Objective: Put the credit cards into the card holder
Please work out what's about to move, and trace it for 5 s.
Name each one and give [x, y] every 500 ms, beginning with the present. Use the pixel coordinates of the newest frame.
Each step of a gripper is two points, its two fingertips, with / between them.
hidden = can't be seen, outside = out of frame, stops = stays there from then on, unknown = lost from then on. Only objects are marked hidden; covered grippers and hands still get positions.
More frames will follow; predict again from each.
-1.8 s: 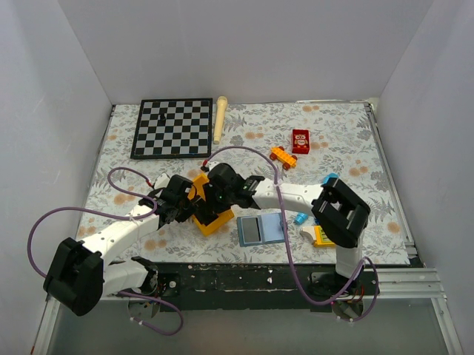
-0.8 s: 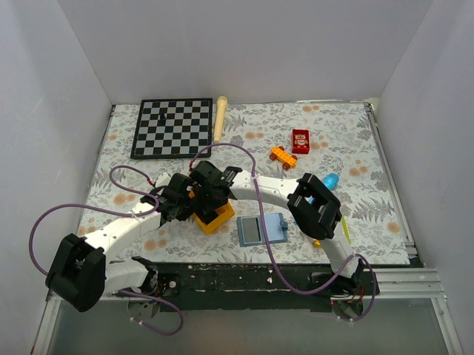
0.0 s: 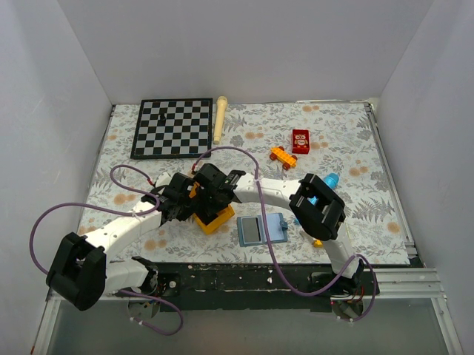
robot's right gripper: [207, 215]/[212, 213] [210, 216]/[210, 216] [209, 221]/[209, 221] [213, 218]/[217, 215] [206, 218]/[216, 214] [208, 214]/[210, 213] [210, 211]/[210, 211] [213, 212]/[213, 212] [210, 207]/[210, 207] [215, 202]/[215, 202] [208, 204]/[214, 202]

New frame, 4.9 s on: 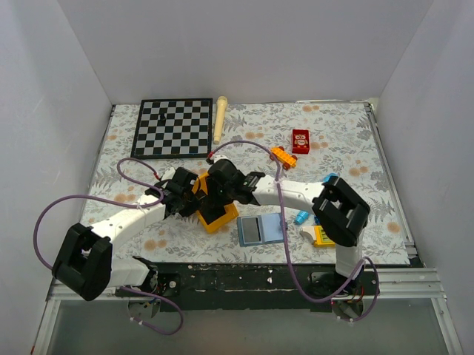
black credit card: [212, 209] [212, 209] [215, 208] hidden hidden hidden [211, 208] [210, 207] [210, 206] [211, 205] [218, 200]
robot's left gripper: [197, 209]/[199, 207] [197, 209]/[199, 207] [198, 209]/[201, 207] [210, 211]/[211, 208] [209, 208]/[211, 206] [203, 210]/[205, 208] stops
robot's right gripper: [209, 203]/[214, 202] [207, 204]/[218, 200] [218, 207]/[220, 206] [222, 215]/[227, 213] [221, 208]/[231, 204] [218, 215]/[227, 210] [220, 214]/[224, 212] [218, 211]/[221, 210] [215, 210]/[217, 209] [213, 217]/[214, 216] [224, 210]/[224, 210]

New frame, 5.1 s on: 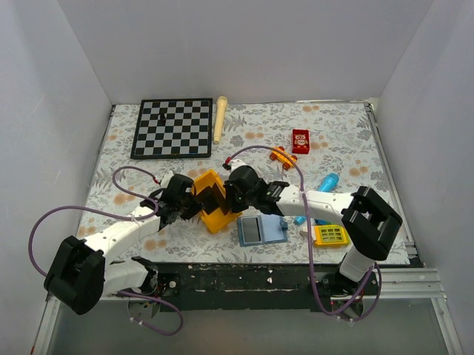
black credit card: [220, 198] [219, 194] [219, 191] [219, 185] [219, 183] [220, 184] [221, 184] [220, 184] [215, 181] [201, 173] [185, 165]
robot's left gripper: [200, 208]/[202, 206] [194, 202]/[203, 197] [188, 178]/[196, 172] [196, 163]/[199, 161] [203, 163]/[207, 161] [208, 165]/[211, 163] [210, 166]/[214, 163] [213, 166]/[214, 166] [209, 165]/[209, 165] [194, 160]/[195, 159] [173, 154]/[174, 153]
robot's right gripper: [225, 206]/[225, 206] [224, 204]/[224, 204] [228, 193]/[228, 193] [226, 192]/[226, 192] [228, 192]/[228, 192] [228, 192]/[228, 192] [228, 193]/[228, 193] [228, 193]/[228, 193] [227, 191]/[227, 191] [224, 197]/[224, 197] [223, 191]/[223, 191]

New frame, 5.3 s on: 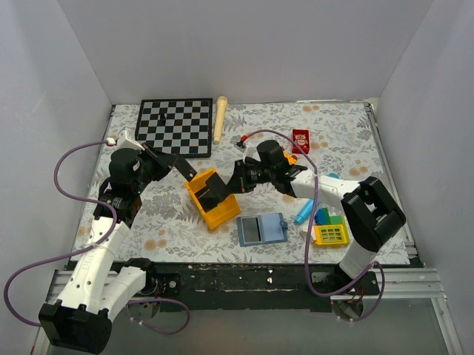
black credit card: [185, 167] [186, 168] [202, 172] [220, 180] [232, 186] [235, 184] [238, 183] [239, 183] [247, 180] [279, 179] [281, 185]
black credit card: [218, 187] [211, 199] stops
robot's left gripper: [174, 156]/[175, 155] [176, 156]/[177, 155] [196, 156]/[197, 156] [217, 165]/[217, 165] [231, 170]/[231, 170] [234, 167]/[234, 167] [236, 167]/[236, 168] [236, 166]/[237, 167] [232, 164]/[238, 167] [226, 180]/[231, 179] [215, 201]/[216, 200]
robot's right gripper: [222, 192]/[222, 192] [216, 204]/[223, 201] [238, 179]/[244, 174] [243, 187]/[246, 180] [241, 182]/[243, 179] [240, 181]/[241, 180] [239, 180]/[239, 179] [239, 180]/[239, 180] [248, 177]/[248, 177] [283, 180]/[283, 180] [283, 183]/[283, 183]

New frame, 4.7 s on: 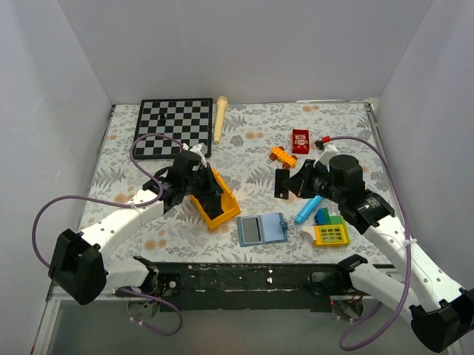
yellow plastic bin: [213, 199] [213, 199] [196, 192] [186, 187] stops
black credit card: [281, 184] [281, 186] [281, 188] [283, 201] [285, 210] [287, 216] [286, 219] [284, 219] [281, 220] [276, 219] [268, 219]
black credit card: [212, 203] [212, 203] [196, 196] [188, 190] stops
robot's left gripper: [222, 191]/[223, 191] [207, 197]/[209, 196] [181, 188]/[183, 188] [165, 174]/[167, 173] [218, 173]/[220, 173] [256, 211]/[258, 212] [256, 227]/[257, 228] [254, 230]/[256, 231] stops
robot's right gripper: [283, 182]/[283, 182] [283, 185]/[283, 185] [282, 186]/[282, 186] [284, 196]/[284, 196] [278, 212]/[278, 212] [288, 216]/[288, 216] [287, 217]/[287, 217] [285, 218]/[285, 218] [280, 220]/[280, 220] [275, 219]/[275, 219] [267, 217]/[267, 217]

